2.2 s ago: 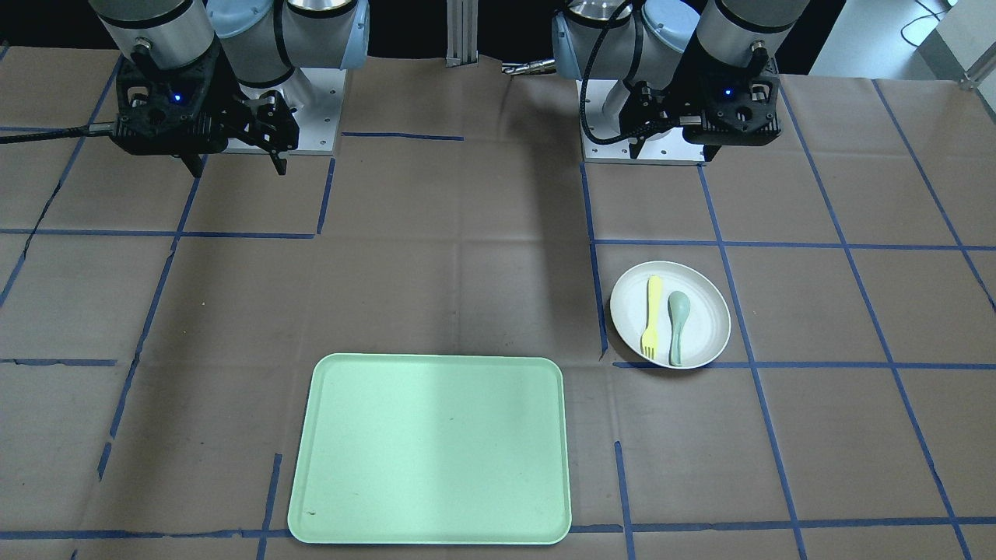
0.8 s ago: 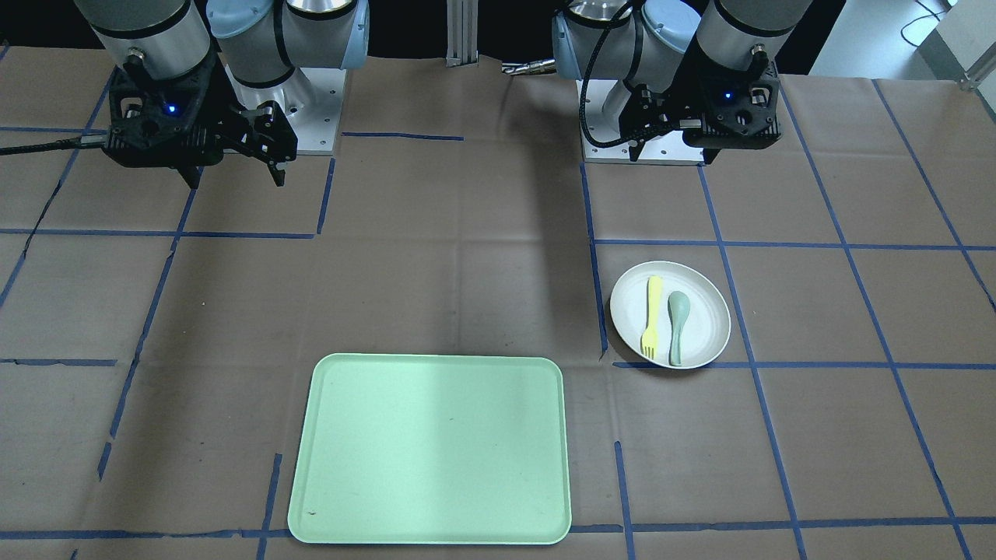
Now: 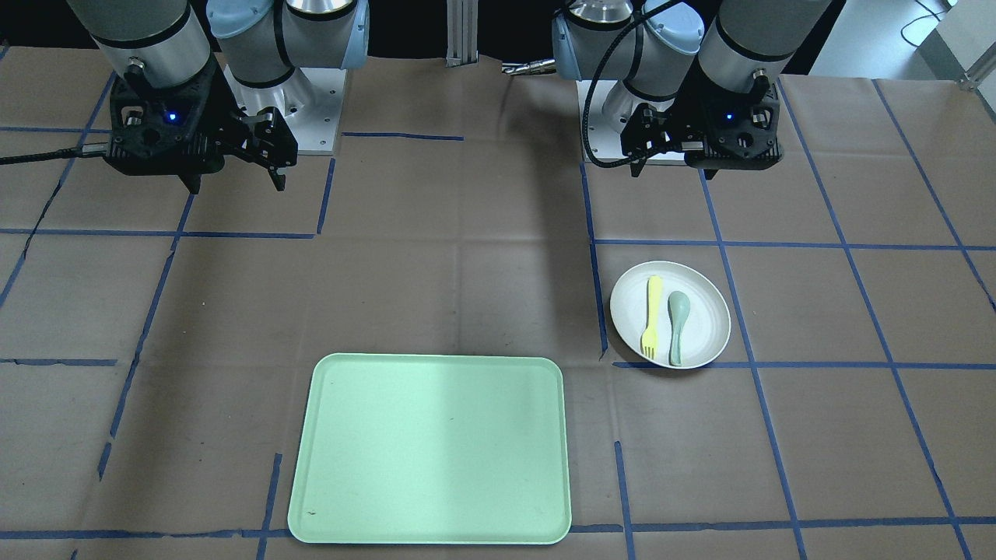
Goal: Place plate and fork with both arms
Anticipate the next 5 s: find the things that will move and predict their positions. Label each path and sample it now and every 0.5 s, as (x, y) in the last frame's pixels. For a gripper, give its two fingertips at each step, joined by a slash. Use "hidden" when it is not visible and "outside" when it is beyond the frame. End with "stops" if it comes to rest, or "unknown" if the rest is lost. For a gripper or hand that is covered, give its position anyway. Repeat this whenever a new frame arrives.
robot's left gripper: (703, 175)/(636, 172) (729, 209)/(666, 209) (751, 262)/(692, 258) (774, 311)/(718, 305) (780, 345)/(728, 335) (765, 334)/(718, 325) (755, 327)/(711, 319) (748, 330)/(709, 321) (731, 330)/(715, 326) stops

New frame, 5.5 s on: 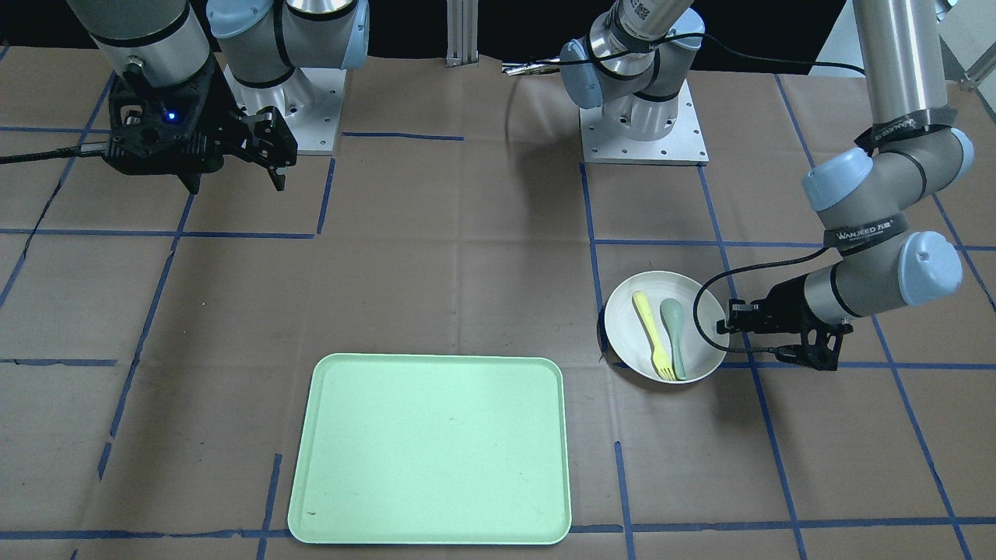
white round plate: (666, 327) (633, 342) (600, 358) (551, 387) (486, 427) (465, 437) (452, 441) stops
yellow plastic fork: (654, 336) (620, 352) (587, 369) (537, 398) (472, 438) (452, 447) (440, 451) stops
grey-green spoon: (674, 334) (642, 351) (611, 367) (562, 397) (499, 437) (477, 447) (463, 451) stops
robot's left gripper: (720, 328)/(718, 327) (709, 337)/(708, 336) (672, 353)/(671, 353) (612, 389)/(610, 389) (551, 429)/(549, 428) (527, 443)/(525, 443) (519, 440)/(516, 440) (517, 441)/(515, 440) (518, 443)/(513, 442) (535, 441)/(502, 434) (608, 356)/(542, 342)

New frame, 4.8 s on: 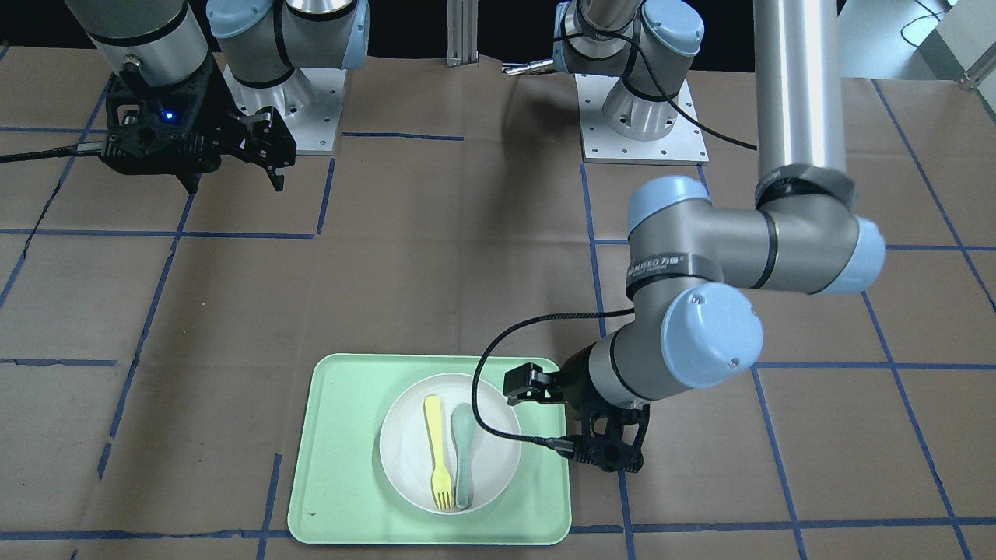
robot's left gripper: (571, 411)/(513, 397) (651, 257)/(580, 242) (689, 156)/(613, 139) (683, 132)/(613, 118) (703, 131)/(631, 121) (701, 135)/(631, 126) (704, 146)/(633, 136) stops
robot's right gripper: (279, 187)/(200, 189) (276, 187)/(197, 189) (275, 226)/(192, 229) (316, 291)/(234, 294) (392, 369)/(316, 369) (433, 416)/(367, 415) (431, 432)/(398, 432) (431, 442)/(405, 441) (434, 451)/(408, 451) (447, 447)/(422, 448) (448, 447)/(424, 447)

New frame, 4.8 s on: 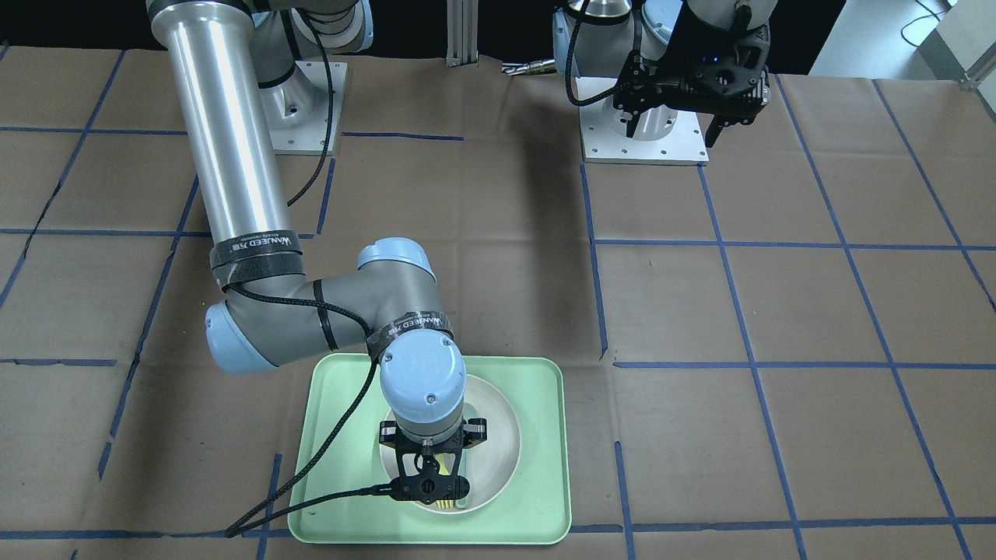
yellow plastic fork: (437, 453) (437, 453) (437, 453) (437, 453) (390, 437) (345, 425) (339, 447) (337, 450) stops
robot's right gripper: (449, 447)/(424, 447) (445, 448)/(425, 448) (440, 449)/(430, 449) (443, 449)/(432, 449) (426, 428)/(415, 427) (355, 420)/(344, 420) (348, 441)/(338, 440) (341, 447)/(328, 446) (345, 440)/(300, 437) (320, 373)/(249, 373) (275, 268)/(199, 268)

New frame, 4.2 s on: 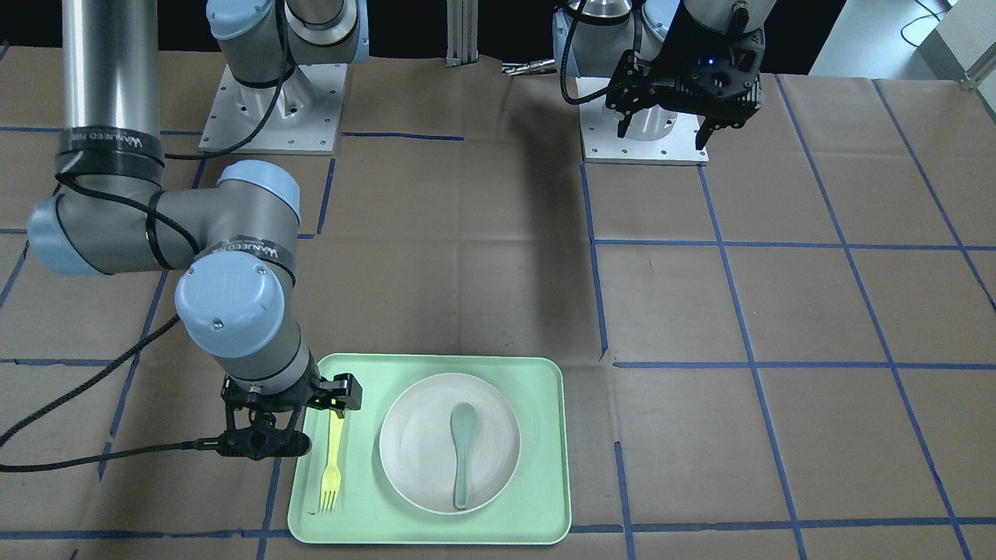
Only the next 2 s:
robot's right gripper: (341, 413)/(274, 412) (294, 323)/(219, 324) (274, 224)/(197, 223) (279, 198)/(203, 196) (285, 200)/(209, 199)

